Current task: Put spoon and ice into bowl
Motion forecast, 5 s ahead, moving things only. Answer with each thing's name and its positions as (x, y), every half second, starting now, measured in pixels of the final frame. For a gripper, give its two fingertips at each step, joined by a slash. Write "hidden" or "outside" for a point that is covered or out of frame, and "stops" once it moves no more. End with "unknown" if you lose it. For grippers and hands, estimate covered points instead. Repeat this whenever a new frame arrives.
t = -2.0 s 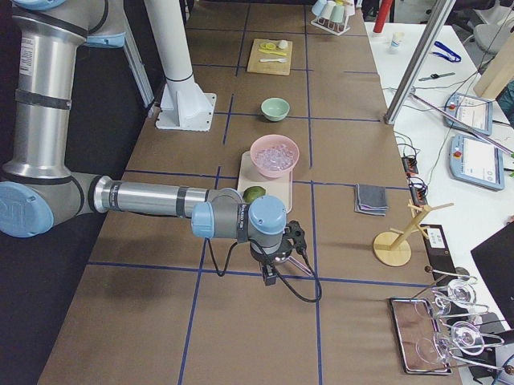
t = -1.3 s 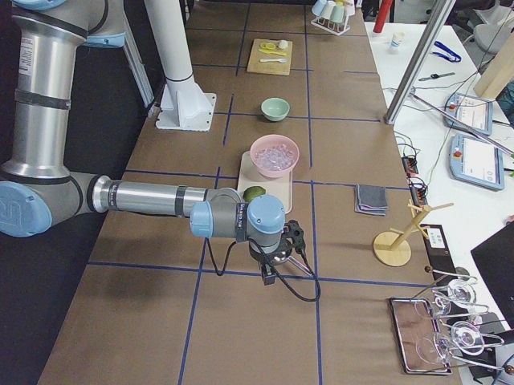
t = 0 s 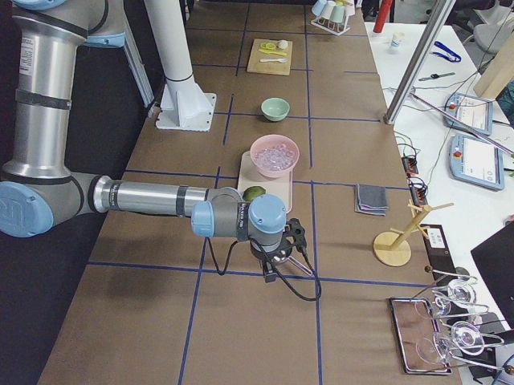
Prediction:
robot's left gripper: outside/(266, 3) outside/(266, 3) (271, 1)/(267, 4) (271, 17)/(268, 21) (273, 40)/(270, 46) (272, 54)/(270, 61) (269, 58)/(268, 66) (268, 62)/(267, 66) stops

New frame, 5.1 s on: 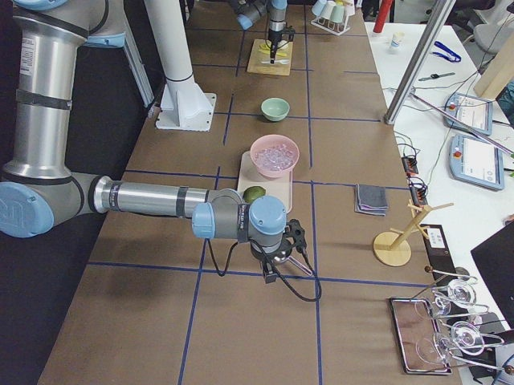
white plastic spoon: (275, 61) (278, 76) (274, 88) (269, 100) (266, 108) (267, 108) (267, 108) hidden hidden hidden hidden
robot's left gripper: (270, 64)/(269, 65) (271, 78)/(271, 79) (273, 96)/(273, 98) (267, 102)/(266, 104) (267, 100)/(266, 104) (265, 88)/(264, 93) stops
robot's right gripper: (260, 248)/(267, 275) (260, 248)/(267, 275) (260, 247)/(267, 274) (260, 245)/(268, 272) (261, 243)/(268, 270) (273, 209)/(276, 234) (286, 160)/(283, 180) (288, 148)/(278, 164) (281, 148)/(271, 161) (278, 150)/(269, 162) (276, 156)/(272, 162)

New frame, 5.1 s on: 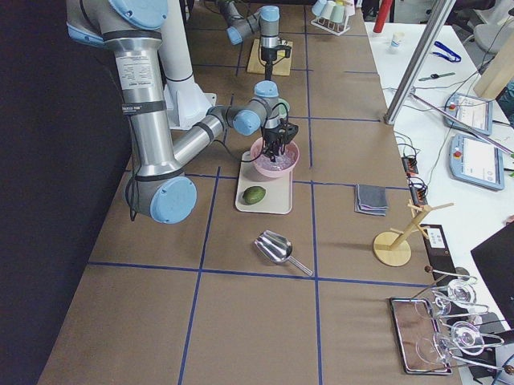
clear ice cube: (274, 159) (277, 125) (276, 118) (276, 114) stops
robot's left gripper: (266, 85)/(265, 90) (266, 83)/(265, 88) (268, 72)/(267, 77) (269, 61)/(268, 66) (273, 48)/(272, 53) (275, 27)/(271, 34) (280, 10)/(275, 17) outside/(276, 5) outside/(273, 2) outside/(272, 2) outside/(269, 2)
robot's right gripper: (276, 157)/(272, 161) (278, 130)/(276, 133) (271, 103)/(269, 107) (273, 100)/(271, 104) (276, 97)/(270, 108) (287, 99)/(278, 116) (286, 151)/(284, 172) (272, 226)/(278, 252) (264, 247)/(270, 275) stops

